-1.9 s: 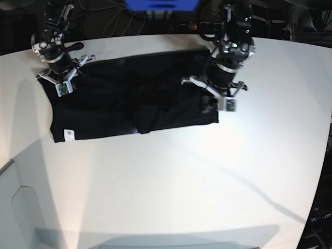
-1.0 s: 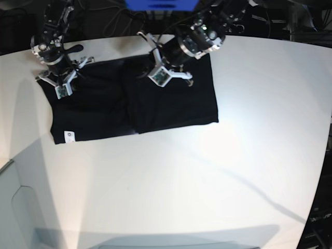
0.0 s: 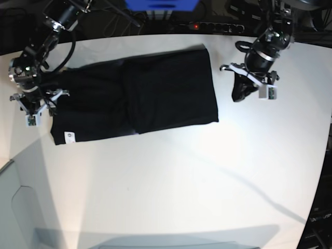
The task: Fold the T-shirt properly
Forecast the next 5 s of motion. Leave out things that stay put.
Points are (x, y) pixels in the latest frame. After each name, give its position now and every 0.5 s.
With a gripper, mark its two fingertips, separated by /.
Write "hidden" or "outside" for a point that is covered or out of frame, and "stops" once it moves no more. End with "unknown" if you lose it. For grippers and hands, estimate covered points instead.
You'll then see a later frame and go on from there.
black T-shirt with sun print: (133, 96) (133, 96) (133, 96) (131, 96) (133, 96) (152, 94) (164, 94) (168, 94) (172, 94) (175, 95) (177, 95)
robot's left gripper: (235, 100)/(234, 100) (234, 100)/(234, 100) (235, 99)/(235, 99) (246, 96)/(246, 96) (235, 99)/(235, 99) (214, 106)/(213, 106) (215, 106)/(215, 106) (215, 104)/(215, 104) (215, 104)/(215, 104) (218, 102)/(216, 102) (242, 94)/(227, 96)
robot's right gripper: (54, 114)/(42, 115) (59, 117)/(43, 117) (62, 112)/(47, 112) (59, 112)/(57, 112) (59, 125)/(57, 126) (127, 103)/(125, 104) (193, 92)/(191, 94) (194, 105)/(193, 107) (203, 100)/(201, 102) (214, 92)/(209, 100) (208, 118)/(197, 133)

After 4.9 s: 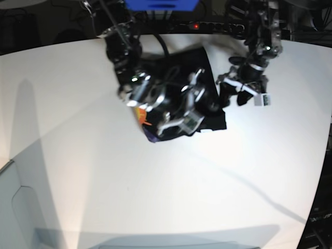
black T-shirt with sun print: (177, 95) (177, 95) (177, 95) (177, 95) (178, 95) (179, 95) (179, 94) (179, 94) (177, 98) (162, 100) (132, 96)
robot's left gripper: (238, 103)/(222, 104) (247, 92)/(231, 94) (288, 92)/(273, 97) (299, 92)/(284, 97) (299, 92)/(284, 97) (299, 92)/(284, 97) (261, 90)/(249, 95) (228, 82)/(216, 87) (214, 89)/(210, 91) (198, 113)/(195, 112) (147, 125)/(145, 122)
robot's right gripper: (215, 108)/(204, 123) (194, 112)/(182, 126) (182, 92)/(170, 105) (187, 86)/(186, 89) (215, 55)/(214, 57) (216, 51)/(212, 64) (153, 111)/(143, 120) (139, 113)/(129, 122) (139, 110)/(128, 118) (108, 126)/(97, 132) (79, 132)/(67, 136)

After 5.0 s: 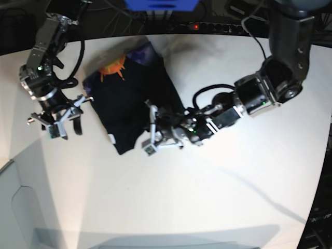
black T-shirt with sun print: (132, 96) (126, 94) stops
robot's left gripper: (149, 125)/(147, 123) (123, 120)/(123, 117) (127, 135)/(127, 121) (146, 190)/(136, 170) (256, 152)/(237, 146) (280, 128)/(262, 123) (287, 115)/(269, 111) (292, 99)/(275, 95) (298, 72)/(281, 70) (292, 54)/(277, 53) (277, 36)/(266, 36)
robot's right gripper: (81, 133)/(69, 137) (61, 124)/(49, 126) (60, 122)/(48, 123) (61, 110)/(60, 110) (98, 90)/(97, 91) (102, 79)/(101, 79) (99, 97)/(98, 97) (162, 61)/(161, 62) (161, 54)/(160, 55) (152, 55)/(151, 56) (97, 91)/(96, 91)

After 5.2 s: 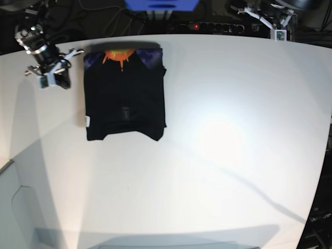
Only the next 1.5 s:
robot's left gripper: (265, 28)/(254, 27) (229, 8)/(229, 8) outside unknown
robot's right gripper: (69, 86)/(68, 87) (48, 20)/(47, 20) outside unknown

